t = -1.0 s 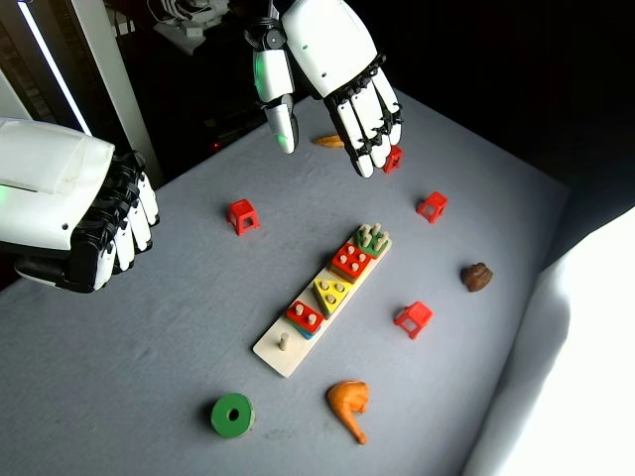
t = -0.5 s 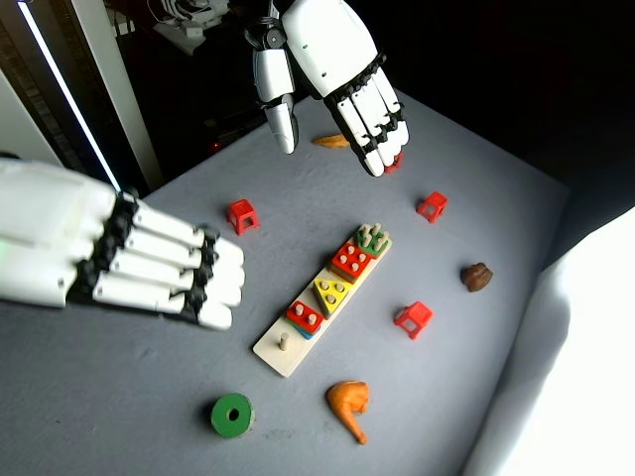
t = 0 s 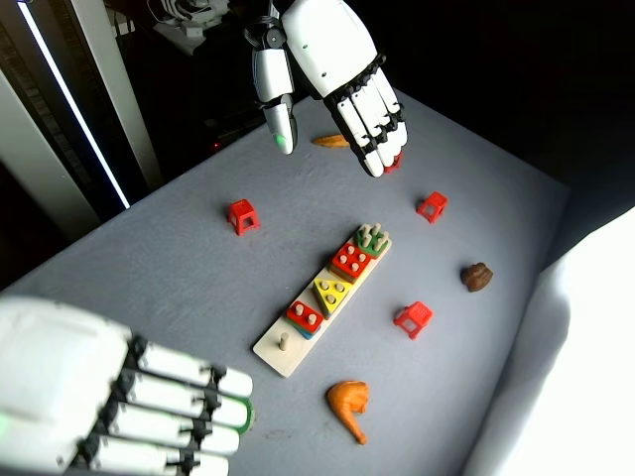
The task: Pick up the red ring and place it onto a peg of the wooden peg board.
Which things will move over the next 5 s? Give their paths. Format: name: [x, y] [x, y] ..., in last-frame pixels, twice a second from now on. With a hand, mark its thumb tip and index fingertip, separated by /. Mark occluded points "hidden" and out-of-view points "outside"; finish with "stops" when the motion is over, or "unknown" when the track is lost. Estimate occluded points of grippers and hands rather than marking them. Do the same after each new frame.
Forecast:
left white robot hand: [139, 372]/[250, 385] [174, 421]/[268, 429] [195, 420]/[285, 423] [204, 416]/[274, 418] [209, 414]/[257, 413] [211, 414]/[252, 413] [237, 380]/[279, 377] [270, 337]/[314, 333] [263, 333]/[306, 330] [266, 335]/[309, 332] [266, 336]/[323, 338]

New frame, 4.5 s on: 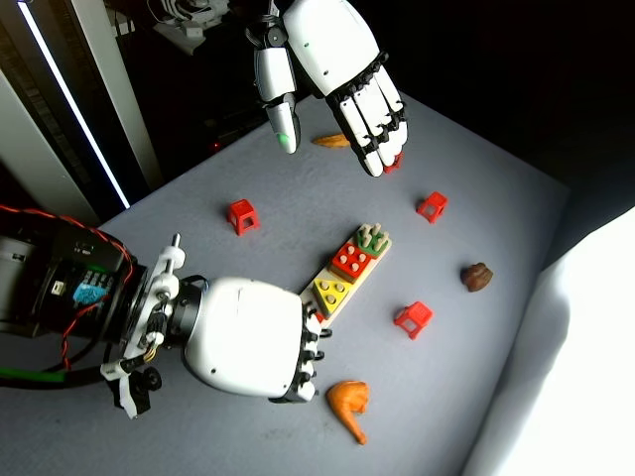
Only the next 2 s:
left white robot hand: [266, 335]/[309, 332] [266, 336]/[323, 338] [265, 337]/[337, 344] [255, 342]/[342, 356] [213, 362]/[316, 388]

